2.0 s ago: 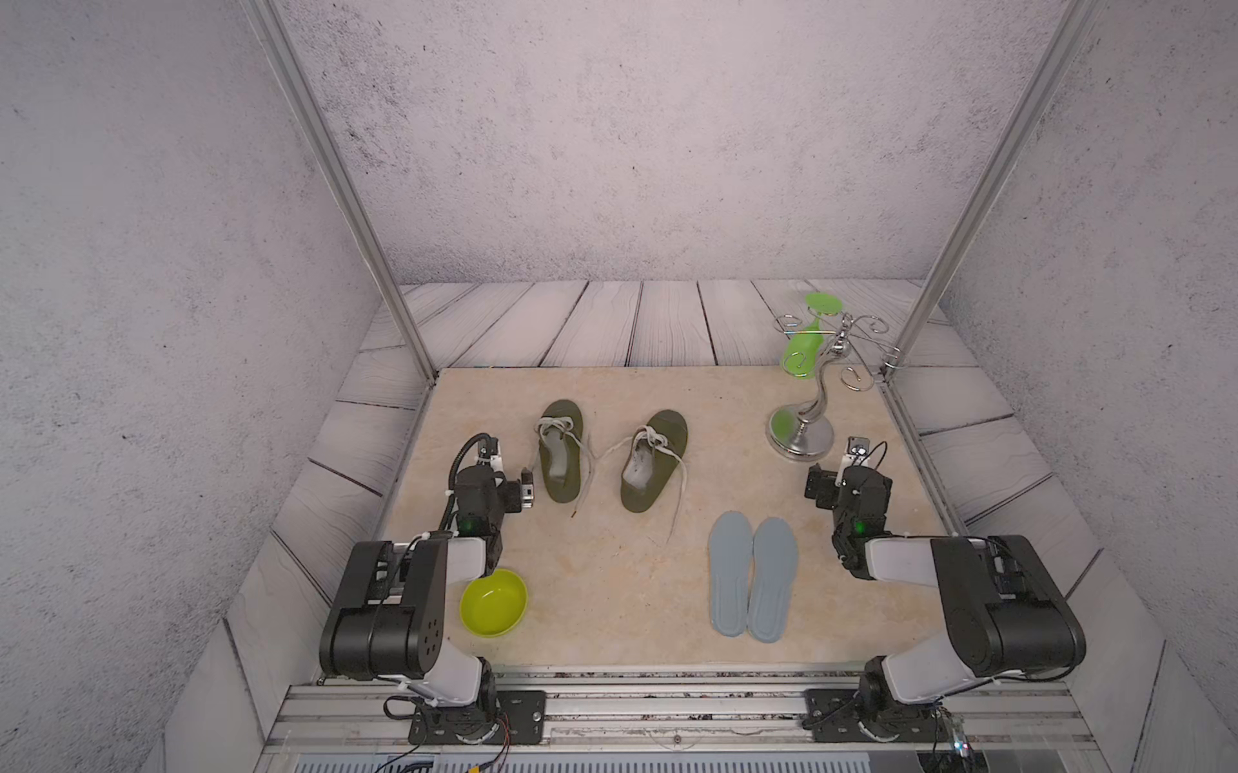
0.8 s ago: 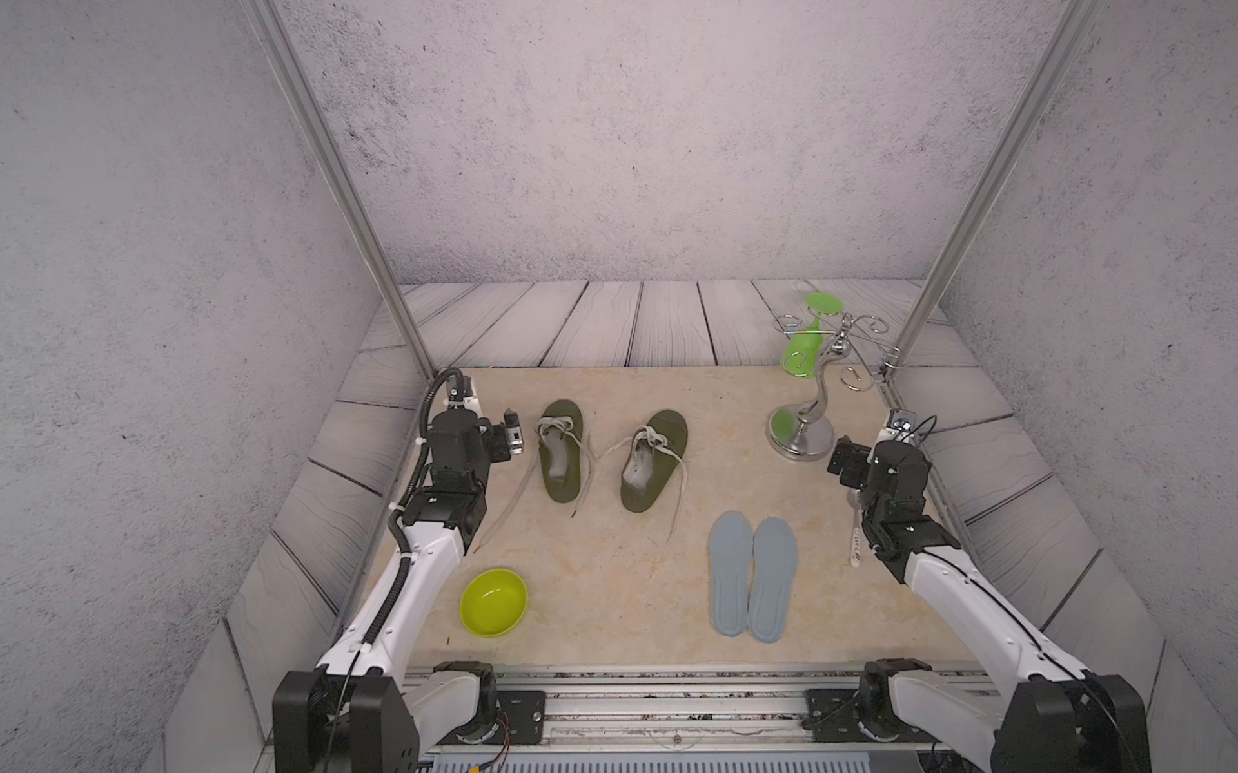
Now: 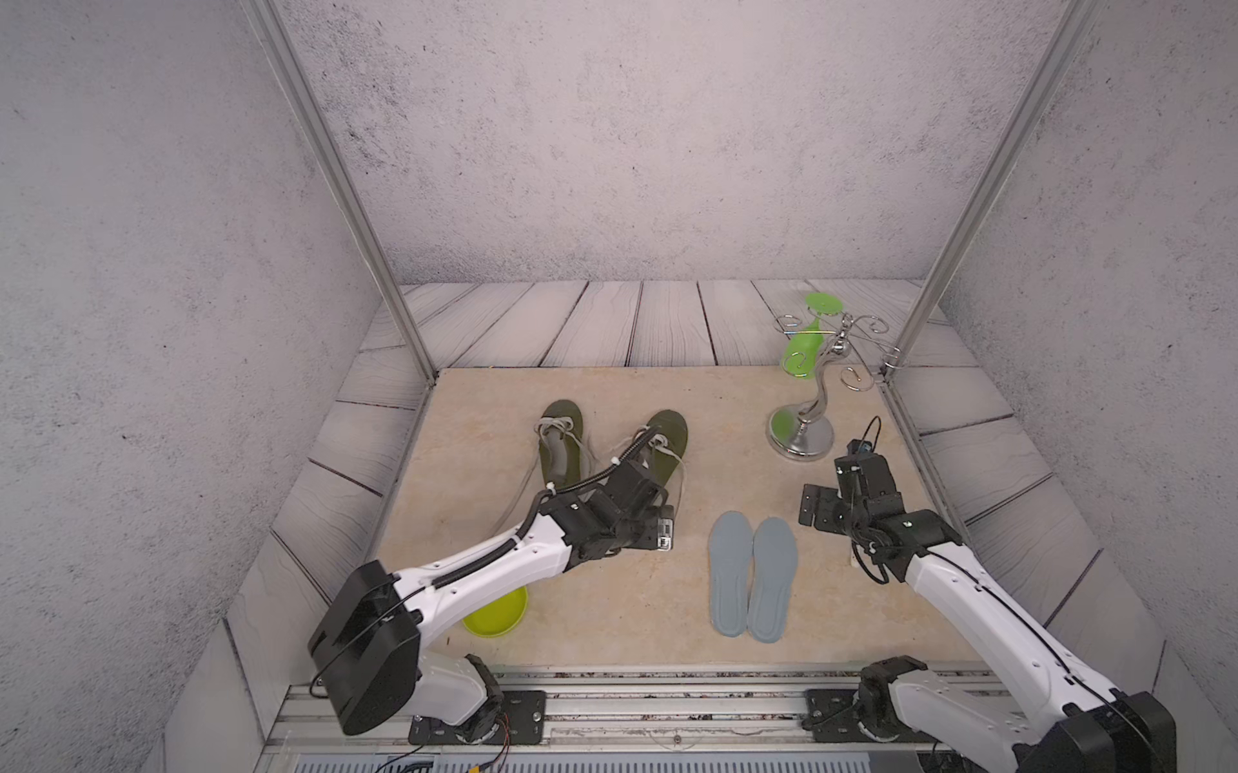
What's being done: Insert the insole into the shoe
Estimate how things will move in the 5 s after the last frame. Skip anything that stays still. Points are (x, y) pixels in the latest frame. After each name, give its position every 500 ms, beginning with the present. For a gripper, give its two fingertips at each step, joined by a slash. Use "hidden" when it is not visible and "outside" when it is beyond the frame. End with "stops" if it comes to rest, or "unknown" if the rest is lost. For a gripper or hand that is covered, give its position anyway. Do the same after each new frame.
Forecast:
gray-blue insole: (729, 572) (729, 572) (729, 572) (729, 572) (731, 572) (728, 561) (697, 535) (659, 505) (636, 487) stops
robot's left gripper: (626, 522)/(670, 524) (676, 549)/(716, 548) (700, 555)/(725, 553) (708, 559)/(724, 557) (712, 563)/(720, 562) (712, 555)/(713, 555) (660, 506)/(660, 505) (617, 494)/(618, 494) stops
robot's right gripper: (809, 499)/(863, 509) (802, 502)/(855, 514) (798, 505)/(849, 516) (796, 505)/(847, 516) (795, 504)/(846, 515) (789, 508)/(838, 518) (755, 499)/(801, 494) (697, 508)/(729, 471) (651, 526)/(677, 484) (635, 516)/(662, 475) (633, 523)/(659, 482)

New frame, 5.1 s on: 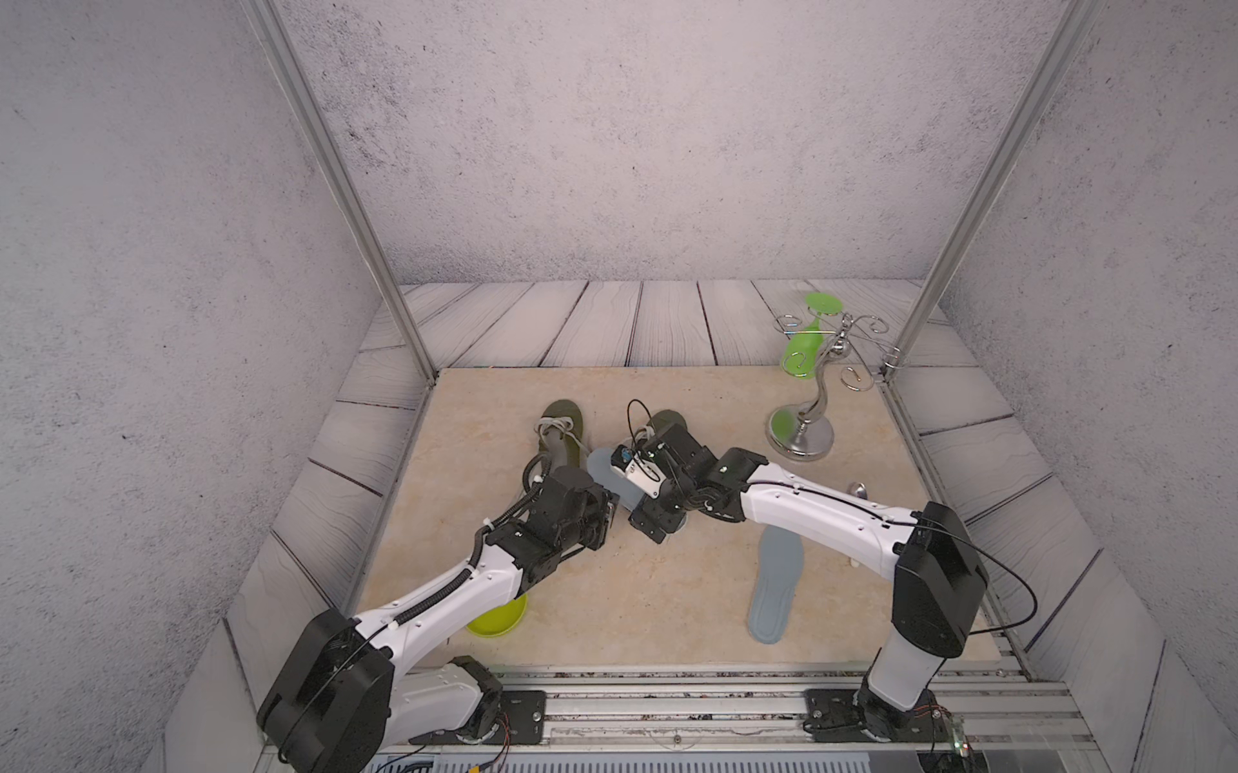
gray-blue insole: (636, 489) (636, 487) (636, 484) (642, 479) (659, 475) (678, 472) (687, 475) (692, 475) stops
robot's left gripper: (614, 497)/(614, 497) (614, 497)/(614, 497) (614, 500)/(615, 493) (591, 503)/(601, 477) (538, 451)/(565, 438) (530, 438)/(558, 448) (536, 439)/(549, 459) (546, 425)/(550, 437) stops
robot's right gripper: (634, 522)/(660, 483) (640, 517)/(659, 489) (642, 513)/(658, 491) (648, 506)/(663, 487) (669, 504)/(686, 486) (684, 501)/(703, 484) (695, 506)/(714, 488) stops

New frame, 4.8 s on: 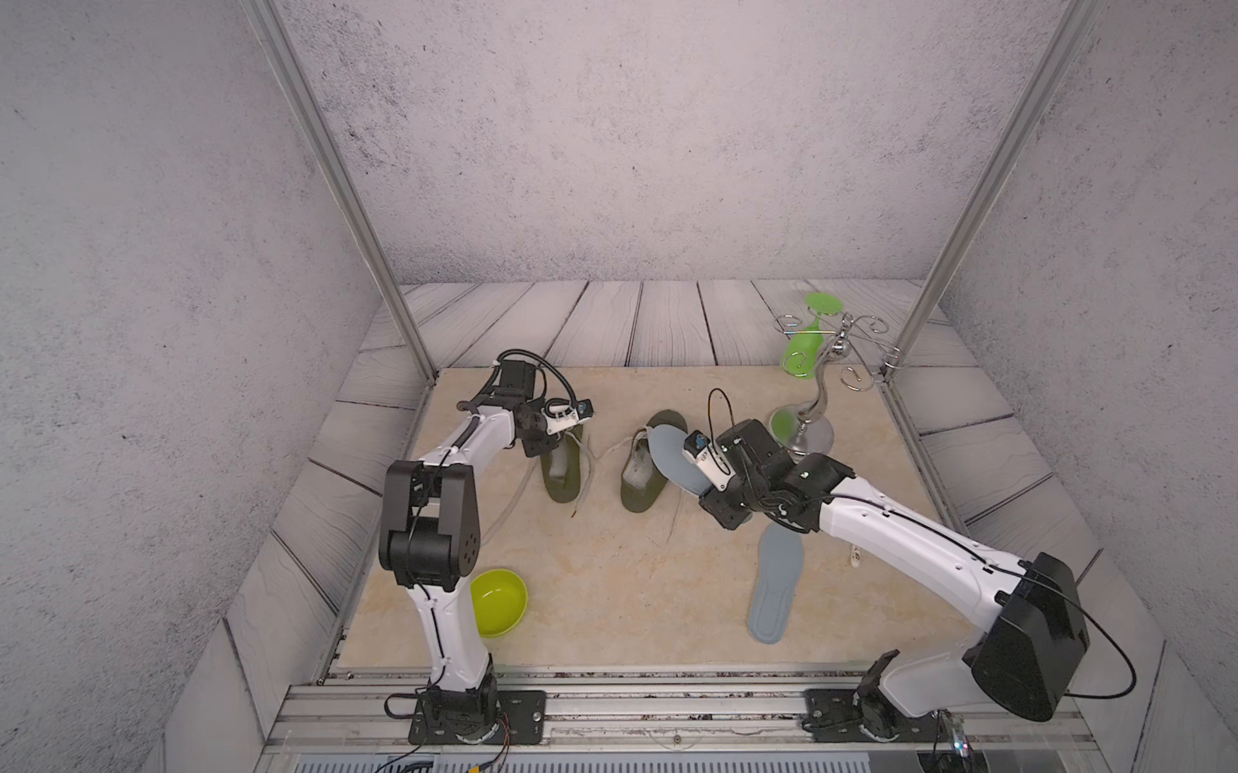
gray-blue insole: (696, 472) (696, 472) (696, 472) (696, 472) (696, 473) (694, 479) (696, 479) (698, 483) (700, 489) (687, 515) (677, 536)
olive green laced shoe: (561, 450) (561, 450) (561, 450) (559, 454) (559, 489) (545, 531) (558, 541) (577, 543) (591, 523) (600, 533) (604, 539)
robot's left gripper: (555, 428)/(558, 440) (553, 424)/(556, 436) (553, 426)/(555, 432) (554, 430)/(554, 431) (549, 458)/(549, 459) (537, 494)/(537, 495) (549, 504)/(549, 504) (571, 509)/(571, 509) (585, 492)/(585, 492) (591, 509)/(592, 509) (594, 514)/(594, 515)
robot's right gripper: (703, 503)/(721, 485) (704, 502)/(723, 484) (705, 502)/(723, 484) (705, 501)/(723, 484) (703, 504)/(721, 487) (702, 511)/(719, 495) (702, 511)/(720, 495) (706, 514)/(723, 497) (707, 519)/(724, 503) (697, 536)/(713, 521) (685, 570)/(699, 555)

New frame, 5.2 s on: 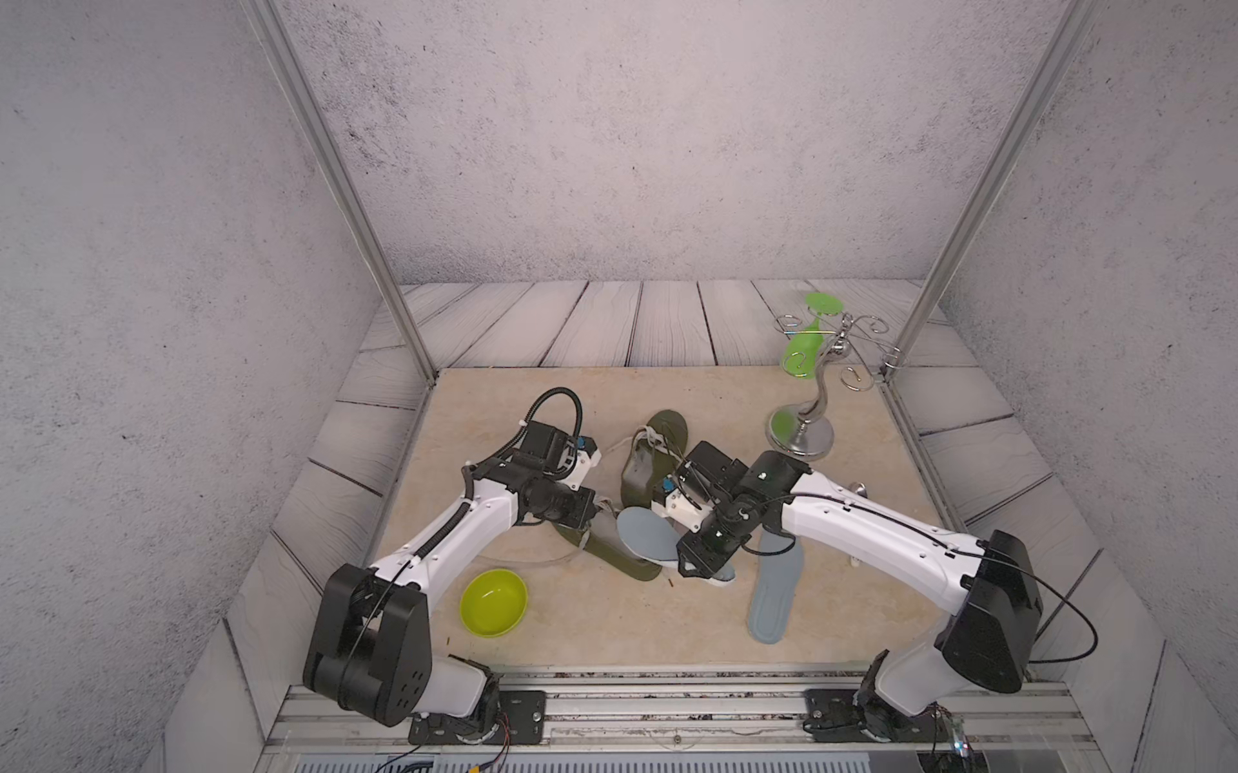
gray-blue insole: (673, 543) (665, 559) (651, 565) (647, 553) (646, 544) (650, 548) (647, 542) (644, 534) (642, 528) (640, 521) (641, 514)
olive green laced shoe: (604, 539) (604, 542) (605, 545) (605, 544) (603, 541) (609, 539) (613, 535) (615, 530) (614, 523) (615, 520) (616, 511)
robot's right gripper: (682, 574)/(695, 560) (678, 587)/(689, 576) (662, 592)/(672, 583) (663, 577)/(675, 570) (655, 566)/(667, 559) (671, 579)/(683, 571) (655, 561)/(666, 552) (653, 558)/(662, 549) (649, 547)/(658, 537) (649, 536)/(659, 526) (650, 527)/(659, 517)

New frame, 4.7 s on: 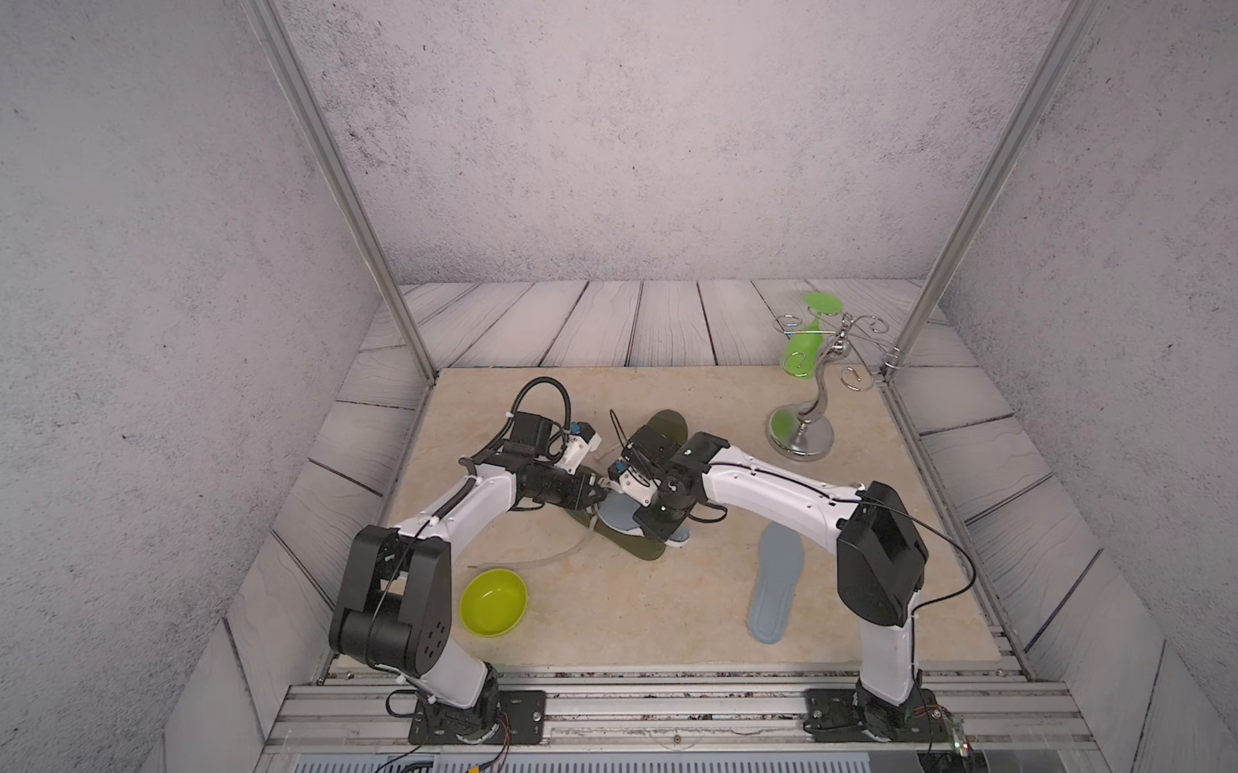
robot's left gripper: (605, 496)/(605, 496) (603, 488)/(604, 488) (598, 494)/(598, 494) (587, 500)/(588, 500) (555, 475)/(574, 478) (545, 515)/(564, 508) (566, 519)/(581, 512) (576, 516)/(577, 515) (583, 513)/(583, 513) stops
robot's right gripper: (648, 534)/(657, 523) (652, 522)/(661, 511) (651, 526)/(659, 515) (630, 536)/(638, 527) stops

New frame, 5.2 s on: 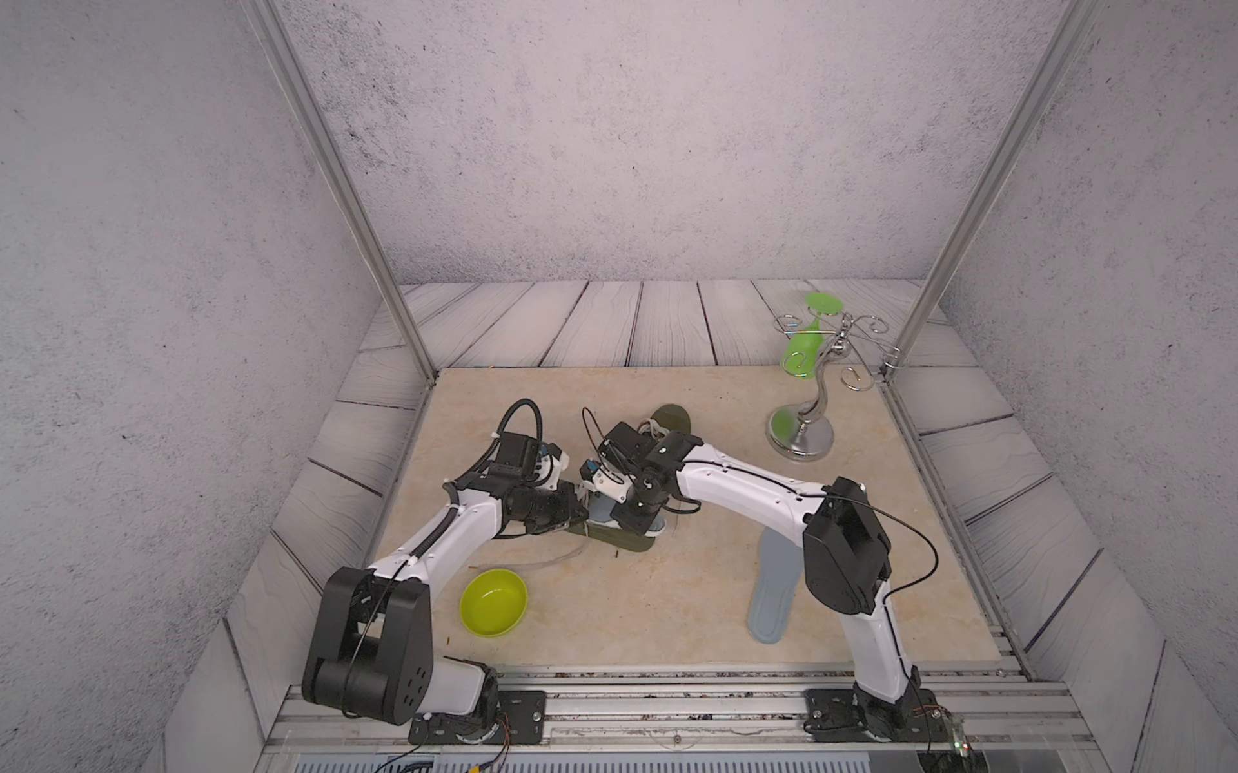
gray-blue insole: (619, 512) (607, 508) (600, 504) stops
robot's left gripper: (588, 517)/(588, 516) (583, 515)/(584, 515) (581, 519)/(582, 518) (552, 498)/(568, 492) (501, 489)/(517, 479) (511, 478)/(526, 465) (527, 478)/(541, 466) (531, 474)/(544, 463) stops
robot's right gripper: (622, 528)/(628, 518) (609, 524)/(616, 515) (602, 518)/(608, 510) (597, 518)/(604, 510) (598, 518)/(604, 510) (598, 517)/(605, 509) (598, 517)/(604, 508) (596, 517)/(603, 509) (594, 517)/(601, 509) (600, 521)/(607, 514) (591, 514)/(597, 506)

